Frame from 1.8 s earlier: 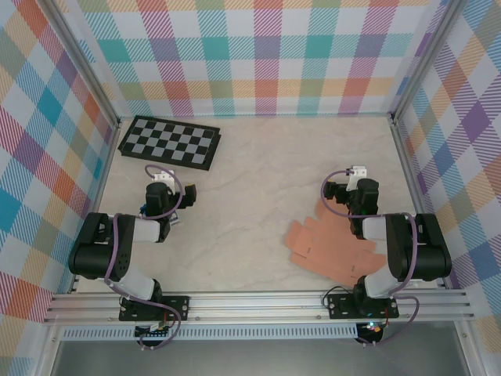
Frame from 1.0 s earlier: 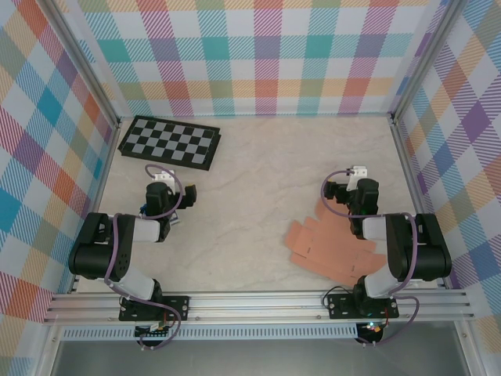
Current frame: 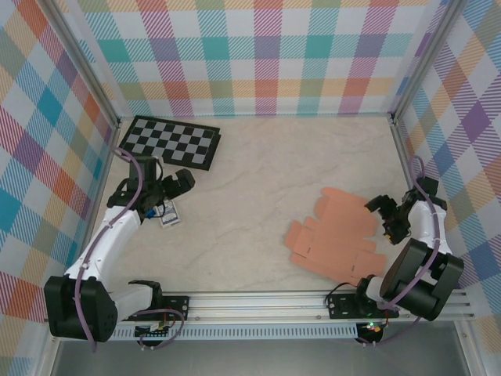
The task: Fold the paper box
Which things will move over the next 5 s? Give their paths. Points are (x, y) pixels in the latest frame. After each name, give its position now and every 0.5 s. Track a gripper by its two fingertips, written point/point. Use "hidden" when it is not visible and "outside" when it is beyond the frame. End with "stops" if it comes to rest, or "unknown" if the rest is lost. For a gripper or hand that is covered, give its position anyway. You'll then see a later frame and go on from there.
salmon paper box: (337, 237) (337, 237) (337, 237) (329, 234) (314, 223) (296, 212) (292, 210) (290, 210) (282, 210) (276, 211) (271, 211)
robot's left gripper: (166, 191)/(190, 179) (177, 196)/(200, 185) (178, 193)/(201, 182) (179, 193)/(203, 183) (178, 193)/(201, 183) (181, 196)/(203, 186) (204, 198)/(224, 189) (222, 199)/(242, 192) (218, 198)/(239, 191) (208, 192)/(230, 184) (215, 206)/(234, 199)
robot's right gripper: (368, 210)/(384, 232) (371, 201)/(381, 212) (373, 205)/(379, 208) (364, 203)/(364, 203) (300, 176)/(300, 176) (248, 190)/(253, 173) (318, 169)/(334, 167) (326, 201)/(342, 204) (315, 201)/(320, 202) (304, 191)/(311, 189) (309, 194)/(317, 198)

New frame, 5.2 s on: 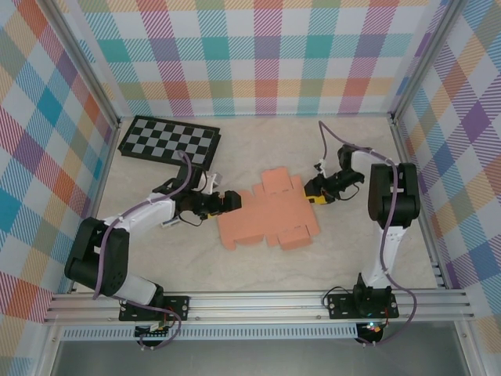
salmon paper box: (268, 211) (269, 211) (272, 210) (283, 209) (286, 215) (289, 220) (289, 220) (287, 222) (287, 200) (287, 196) (290, 196)
robot's left gripper: (222, 212)/(241, 206) (225, 222)/(244, 216) (227, 221)/(245, 215) (224, 182)/(242, 182) (231, 182)/(245, 197) (245, 186)/(253, 200) (251, 192)/(253, 196) (251, 194)/(251, 194) (245, 186)/(245, 186) stops
robot's right gripper: (303, 198)/(310, 201) (297, 198)/(303, 201) (293, 196)/(294, 196) (296, 192)/(297, 191) (292, 193)/(292, 192) (288, 195)/(288, 194) (287, 196)/(287, 195) (284, 192)/(287, 181) (284, 179)/(295, 167) (262, 213)/(273, 197) (256, 210)/(271, 199)

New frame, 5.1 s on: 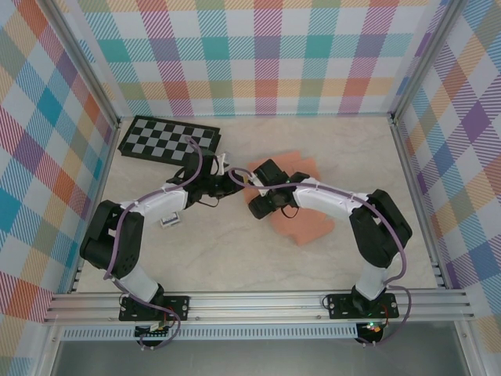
salmon paper box: (290, 197) (287, 202) (284, 201) (281, 201) (278, 200) (276, 200) (275, 200) (274, 201) (277, 202) (279, 203) (290, 202)
robot's left gripper: (246, 185)/(246, 185) (244, 189)/(244, 189) (242, 190)/(242, 190) (242, 191)/(242, 191) (234, 182)/(240, 183) (220, 168)/(226, 168) (226, 178)/(231, 175) (228, 182)/(235, 179) (223, 182)/(232, 178) (241, 187)/(248, 185) (249, 189)/(256, 187)
robot's right gripper: (256, 209)/(271, 198) (264, 205)/(275, 198) (265, 210)/(271, 206) (268, 214)/(269, 213) (267, 215)/(267, 215) (265, 217)/(265, 217) (264, 217)/(264, 217) (265, 218)/(265, 218) (265, 218)/(265, 218) (264, 217)/(265, 217) (265, 206)/(273, 204)

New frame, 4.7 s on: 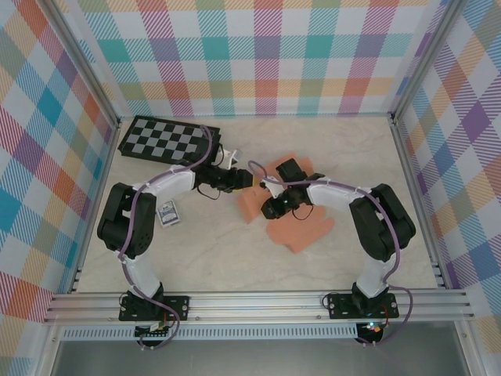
robot's left gripper: (248, 187)/(255, 185) (249, 189)/(256, 187) (246, 189)/(253, 188) (238, 190)/(247, 188) (243, 198)/(250, 195) (251, 190)/(251, 190) (255, 185)/(255, 185) (255, 183)/(255, 183) (252, 181)/(252, 181) (252, 181)/(252, 181) (250, 183)/(257, 187)
robot's right gripper: (264, 213)/(268, 211) (267, 191)/(280, 193) (266, 165)/(285, 179) (262, 173)/(281, 185) (264, 174)/(283, 185) (268, 176)/(287, 189) (268, 164)/(281, 183) (268, 163)/(276, 179) (268, 165)/(275, 178) (271, 166)/(276, 174) (272, 170)/(273, 173)

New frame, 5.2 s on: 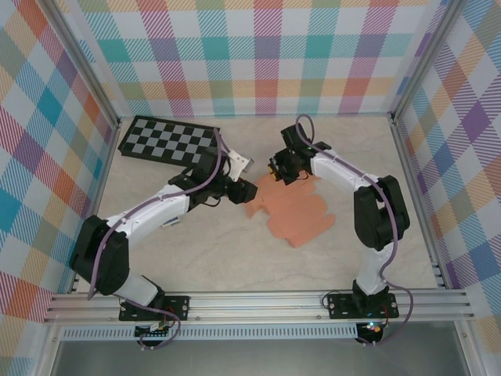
salmon paper box: (290, 202) (287, 196) (286, 188) (286, 186) (287, 186) (289, 187) (287, 186) (282, 185) (276, 183) stops
robot's left gripper: (246, 184)/(256, 190) (226, 186)/(237, 193) (234, 196)/(243, 206) (246, 194)/(254, 206) (253, 193)/(260, 202) (250, 183)/(255, 193) (260, 180)/(265, 191) (249, 177)/(255, 189) (250, 179)/(254, 193) (259, 179)/(262, 195) (257, 177)/(260, 194)
robot's right gripper: (271, 171)/(273, 173) (270, 167)/(271, 170) (265, 166)/(266, 169) (264, 171)/(265, 173) (266, 173)/(267, 175) (266, 176)/(268, 178) (265, 172)/(266, 174) (255, 171)/(256, 173) stops

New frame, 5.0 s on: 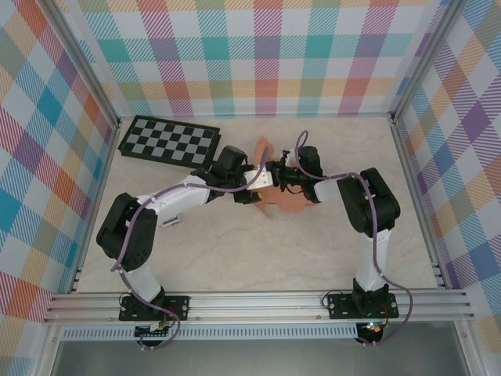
salmon paper box: (279, 182) (275, 181) (277, 181) (272, 181) (262, 181) (253, 180) (253, 181) (255, 182) (257, 183) (259, 181) (260, 179)
robot's left gripper: (258, 177)/(261, 194) (233, 180)/(243, 196) (246, 196)/(255, 209) (259, 190)/(269, 202) (261, 187)/(271, 198) (230, 187)/(244, 198) (231, 186)/(245, 195) (228, 181)/(244, 189) (208, 195)/(231, 205) (213, 195)/(233, 203) (226, 192)/(245, 202)
robot's right gripper: (256, 171)/(256, 173) (255, 168)/(256, 170) (260, 171)/(260, 172) (262, 170)/(262, 171) (260, 168)/(260, 169) (237, 171)/(237, 173) (244, 173)/(244, 176) (245, 174)/(245, 175) (246, 173)/(246, 174) (246, 172)/(246, 173) (248, 169)/(248, 170)

